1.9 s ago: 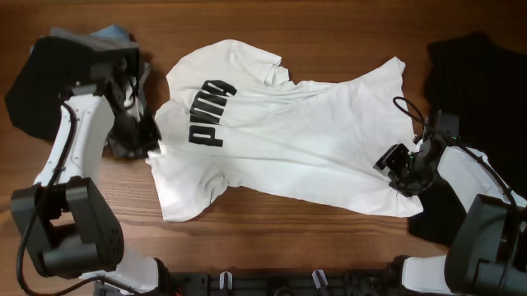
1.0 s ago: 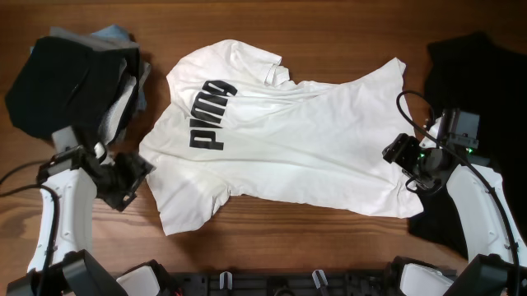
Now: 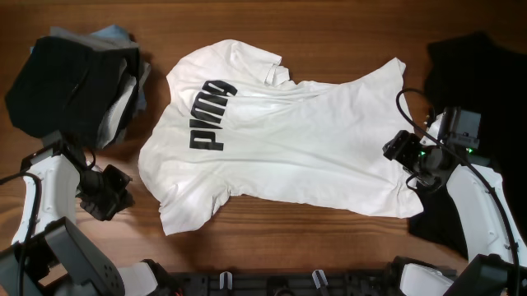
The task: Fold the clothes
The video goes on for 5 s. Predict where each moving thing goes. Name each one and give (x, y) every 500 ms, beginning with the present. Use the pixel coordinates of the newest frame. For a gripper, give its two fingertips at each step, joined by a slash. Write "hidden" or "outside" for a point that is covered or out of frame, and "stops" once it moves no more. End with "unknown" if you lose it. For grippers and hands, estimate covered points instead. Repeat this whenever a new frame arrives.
white Puma T-shirt: (278, 140) (278, 140) (278, 140) (276, 141) (268, 149) (265, 152) stops
robot's left gripper: (133, 203)/(133, 203) (148, 187)/(156, 181) (117, 192)/(118, 190) (156, 182)/(168, 172) (139, 200)/(139, 199) (119, 194)/(129, 181) (139, 140)/(140, 140) (144, 135)/(144, 135) (137, 138)/(151, 132) (137, 137)/(159, 136) (147, 142)/(154, 142)
robot's right gripper: (386, 146)/(408, 163) (385, 145)/(409, 163) (385, 146)/(409, 163) (385, 146)/(409, 164) (385, 146)/(409, 164) (386, 148)/(405, 161) (370, 180)/(373, 182) (367, 180)/(371, 183) (366, 177)/(371, 183) (362, 173)/(371, 183) (362, 172)/(371, 183)

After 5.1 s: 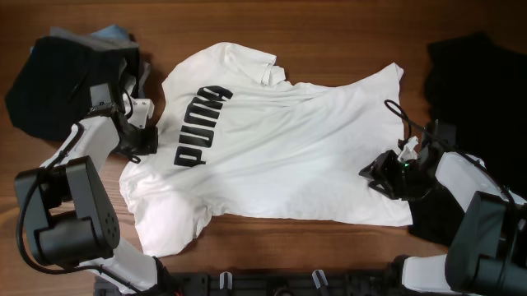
white Puma T-shirt: (263, 152) (266, 152) (267, 152) (265, 152) (260, 150) (260, 150) (260, 150) (259, 149) (269, 149) (278, 151) (278, 150)
robot's left gripper: (150, 145)/(151, 145) (164, 146)/(164, 146) (173, 157)/(183, 158) (160, 144)/(172, 143) (128, 117)/(142, 114) (155, 146)/(157, 146) (124, 158)/(141, 153) (137, 151)/(137, 151) (106, 142)/(132, 133) (152, 113)/(152, 113) (169, 88)/(169, 88)
robot's right gripper: (362, 172)/(371, 183) (361, 171)/(371, 183) (359, 169)/(372, 183) (359, 168)/(371, 183) (359, 168)/(371, 183) (358, 167)/(372, 183) (358, 167)/(371, 183) (358, 166)/(371, 183) (385, 179)/(388, 183) (410, 163)/(423, 178) (393, 150)/(406, 161)

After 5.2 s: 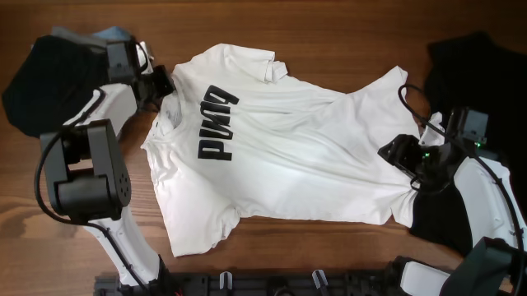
robot's left gripper: (167, 83)/(172, 80) (158, 152)/(168, 147) (171, 194)/(171, 194) (131, 215)/(136, 202) (103, 196)/(114, 178) (116, 169)/(136, 153) (127, 166)/(144, 157) (136, 160)/(137, 160) stops
robot's right gripper: (381, 151)/(396, 162) (384, 173)/(395, 185) (384, 170)/(397, 183) (385, 175)/(400, 191) (399, 196)/(402, 203) (399, 155)/(412, 167) (395, 151)/(407, 164) (398, 150)/(410, 162) (408, 147)/(426, 158) (403, 140)/(405, 141) (410, 136)/(434, 147)

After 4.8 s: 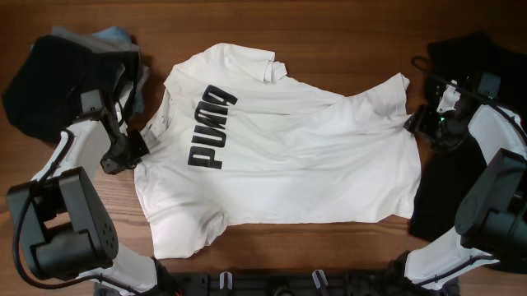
white Puma T-shirt: (271, 152) (271, 152) (271, 152) (271, 152) (271, 152) (271, 152) (270, 152) (269, 152) (269, 149) (267, 129) (253, 125)
robot's left gripper: (136, 160)/(136, 160) (136, 160)/(136, 160) (136, 160)/(136, 160) (137, 159)/(137, 159) (137, 159)/(137, 159) (137, 159)/(137, 159) (137, 159)/(137, 159) (137, 158)/(137, 158) (137, 158)/(137, 158) (119, 127)/(119, 127) (13, 88)/(13, 88)
robot's right gripper: (407, 125)/(428, 135) (403, 140)/(423, 147) (399, 150)/(418, 155) (400, 134)/(412, 140) (403, 138)/(425, 149) (417, 137)/(417, 137) (397, 156)/(417, 164) (397, 149)/(406, 153) (388, 153)/(389, 153) (422, 124)/(423, 124) (480, 75)/(481, 75)

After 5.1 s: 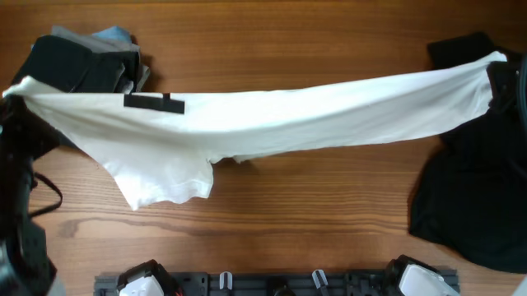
white Puma T-shirt: (249, 123) (261, 148) (285, 132) (291, 127) (287, 130) (271, 139) (265, 141) stops
robot's left gripper: (10, 96)/(10, 96) outside (152, 31)/(168, 27) (126, 88)/(158, 81) (174, 166)/(193, 160) (152, 184)/(152, 184) (145, 193)/(160, 181) (161, 205)/(175, 194) (181, 203)/(181, 203) (169, 211)/(183, 199) (141, 215)/(158, 198)
robot's right gripper: (493, 75)/(493, 76) (503, 109)/(504, 110) (411, 44)/(426, 52) (443, 67)/(469, 81) (417, 103)/(439, 118) (398, 135)/(417, 151) (393, 143)/(412, 160) (389, 148)/(409, 168) (389, 148)/(410, 171) (383, 193)/(383, 194) (388, 185)/(388, 185)

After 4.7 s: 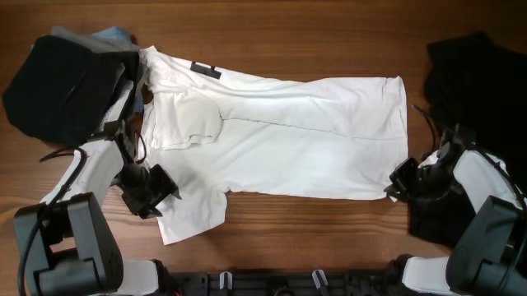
white Puma T-shirt: (266, 141) (265, 141) (265, 141) (266, 141) (265, 135) (265, 132) (265, 132) (265, 132) (266, 128) (268, 115) (269, 105)
robot's left gripper: (163, 213)/(178, 199) (144, 213)/(162, 198) (143, 203)/(161, 191) (160, 203)/(160, 203) (141, 156)/(141, 156) (152, 178)/(169, 168) (156, 170)/(161, 166) (160, 169)/(167, 165) (163, 170)/(163, 170) (154, 128)/(154, 128) (155, 94)/(155, 94)
robot's right gripper: (387, 189)/(387, 189) (389, 183)/(389, 183) (389, 180)/(389, 180) (389, 181)/(389, 181) (396, 164)/(396, 164) (396, 160)/(396, 161) (396, 161)/(396, 161) (396, 161)/(397, 161) (396, 162)/(397, 162) (405, 147)/(405, 148) (403, 112)/(403, 112)

